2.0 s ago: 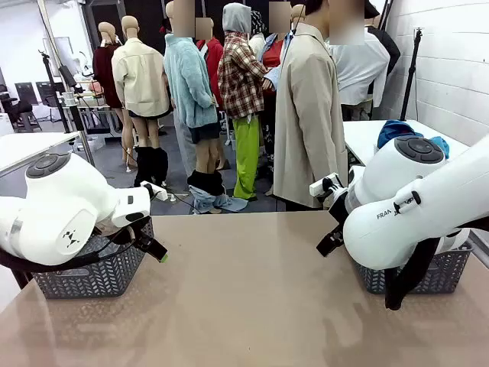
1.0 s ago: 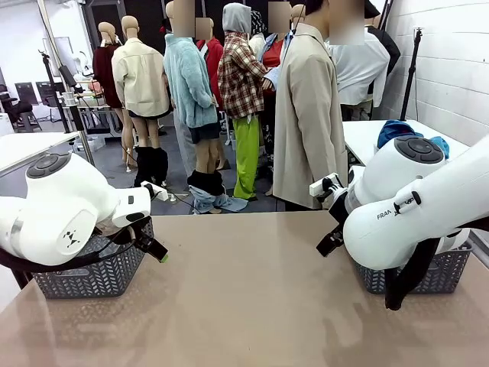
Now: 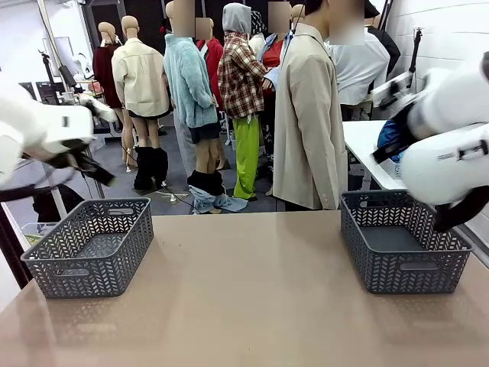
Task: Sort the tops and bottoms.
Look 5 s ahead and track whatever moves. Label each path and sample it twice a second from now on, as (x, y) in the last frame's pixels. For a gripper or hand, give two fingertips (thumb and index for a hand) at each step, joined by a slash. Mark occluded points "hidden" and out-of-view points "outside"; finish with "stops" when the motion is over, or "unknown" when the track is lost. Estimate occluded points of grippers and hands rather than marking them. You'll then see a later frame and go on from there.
white plastic basket: (410, 161) (410, 161) (407, 160) (393, 156) (340, 163) (260, 177) (252, 197) (246, 214) (244, 220) (243, 226) (237, 205)
blue shirt: (407, 158) (407, 158) (405, 158) (393, 154) (341, 161) (261, 176) (254, 196) (248, 214) (246, 226) (244, 238) (243, 242)
blue trousers: (400, 138) (400, 138) (398, 137) (388, 133) (346, 142) (284, 158) (278, 177) (273, 199) (268, 229) (264, 258) (259, 260)
turquoise garment: hidden (426, 151) (423, 150) (409, 145) (341, 149) (236, 160) (226, 179) (215, 199) (201, 225) (187, 251) (188, 246)
hand on the left: outside (379, 194)/(380, 203) (413, 157)/(415, 166) (396, 157)/(398, 165) (325, 158)/(327, 169) (218, 161)/(219, 177) (208, 171)/(205, 187) (198, 182)/(192, 198) (192, 200)/(188, 217) (186, 217)/(183, 236) (187, 187)/(177, 205)
hand on the right: outside outside (377, 138)/(385, 140) (368, 137)/(377, 138) (338, 144)/(345, 150) (293, 157)/(298, 170) (294, 171)/(296, 184) (294, 185)/(296, 199) (294, 198)/(300, 217) (294, 211)/(303, 234) (297, 191)/(301, 212)
robot's left gripper: (110, 182)/(84, 163) outside outside outside stops
robot's right gripper: (413, 138)/(381, 156) outside/(486, 149) outside stops

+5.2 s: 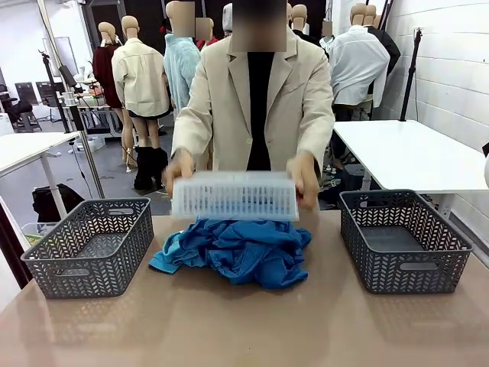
white plastic basket: (235, 196) (238, 152) (236, 168) (238, 171) (241, 171) (277, 163) (359, 154) (405, 159) (410, 162) stops
hand on the left: (187, 174)/(174, 193) (193, 130)/(200, 147) (198, 155)/(193, 165) (200, 161)/(193, 170) (200, 162)/(195, 172) (244, 157)/(241, 167) (349, 151)/(348, 160) (411, 158)/(414, 166) (387, 170)/(390, 178) (238, 212)/(233, 221) (206, 209)/(201, 220)
hand on the right: (298, 183)/(300, 203) (292, 128)/(286, 143) (276, 154)/(279, 164) (275, 158)/(281, 168) (277, 157)/(284, 167) (302, 148)/(309, 155) (354, 138)/(362, 139) (381, 142)/(392, 140) (374, 153)/(386, 152) (321, 206)/(328, 208) (302, 207)/(306, 215)

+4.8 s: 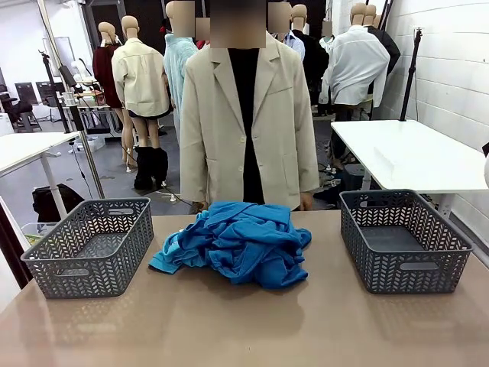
blue shirt: (244, 240) (244, 240) (244, 240) (244, 240) (244, 240) (244, 240) (244, 240) (244, 240) (244, 240) (244, 240) (241, 231)
robot's left gripper: outside outside outside (94, 169)/(70, 155) (143, 194)/(125, 181) (155, 201)/(140, 187) (206, 209)/(198, 197) (217, 211)/(211, 198) (221, 211)/(214, 199) (222, 210)/(218, 204) (221, 209)/(221, 208)

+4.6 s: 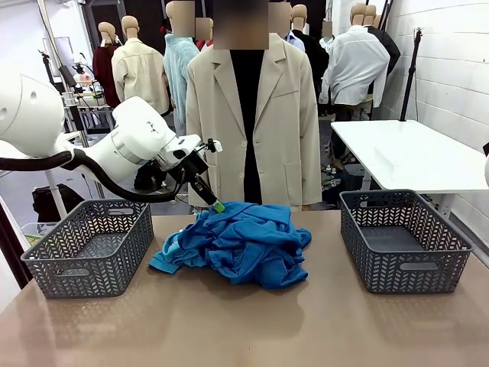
blue shirt: (244, 240) (241, 228) (237, 217) (233, 205) (219, 122) (243, 116) (264, 122) (238, 106) (250, 121) stops
hand on the left: outside outside outside outside outside outside outside (183, 206)/(173, 215) (123, 160)/(114, 170) (102, 148)/(92, 157) (107, 151)/(101, 161)
hand on the right: (303, 211)/(306, 220) (303, 211)/(306, 220) (303, 211)/(306, 220) (303, 211)/(306, 220) (302, 211)/(306, 220) (301, 211)/(305, 220) outside (300, 212)/(303, 221) (294, 210)/(298, 219) (287, 208)/(291, 217) (292, 210)/(296, 218)
robot's left gripper: (222, 209)/(219, 204) (222, 209)/(221, 209) (223, 196)/(223, 195) (216, 117)/(216, 116) outside outside outside stops

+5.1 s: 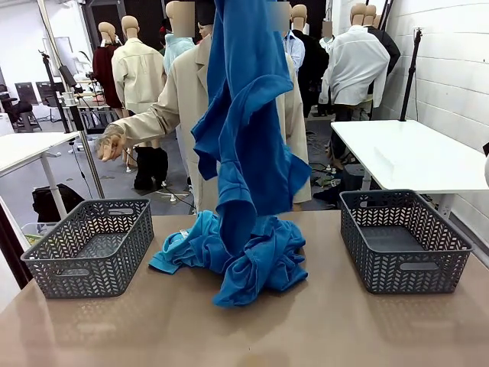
blue shirt: (249, 121) (225, 113) (201, 105) (188, 107) (210, 115) (207, 119) (167, 125) (123, 134) (79, 144) (83, 145) (80, 172)
hand on the left: (109, 151)/(102, 161) (113, 151)/(107, 161) (118, 151)/(111, 161) (121, 151)/(113, 160) (122, 149)/(114, 158) (122, 147)/(115, 156) (122, 146)/(114, 155) (120, 147)/(112, 156) stops
robot's left gripper: outside outside outside outside outside outside outside outside (40, 7)/(39, 6) outside (42, 71)/(41, 71)

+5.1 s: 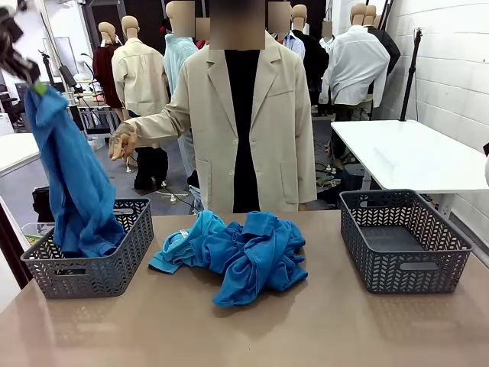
blue shirt: (79, 179) (83, 200) (87, 220) (91, 238) (93, 242) stops
hand on the left: (121, 151)/(112, 160) (122, 151)/(113, 160) (122, 151)/(114, 160) (123, 151)/(115, 160) (124, 151)/(115, 160) (129, 156)/(121, 166) (148, 172)/(141, 182) (174, 192)/(169, 202) (200, 212)/(196, 222) (204, 211)/(199, 222) (207, 210)/(202, 222)
robot's left gripper: (43, 88)/(42, 88) (71, 171)/(71, 170) (70, 200)/(68, 200) (71, 182)/(61, 179) (63, 151)/(43, 144) (67, 159)/(46, 152) (14, 145)/outside outside outside stops
robot's right gripper: outside outside outside outside outside outside outside outside (481, 138)/(440, 151) (352, 150)/(320, 160) (319, 179)/(290, 190)

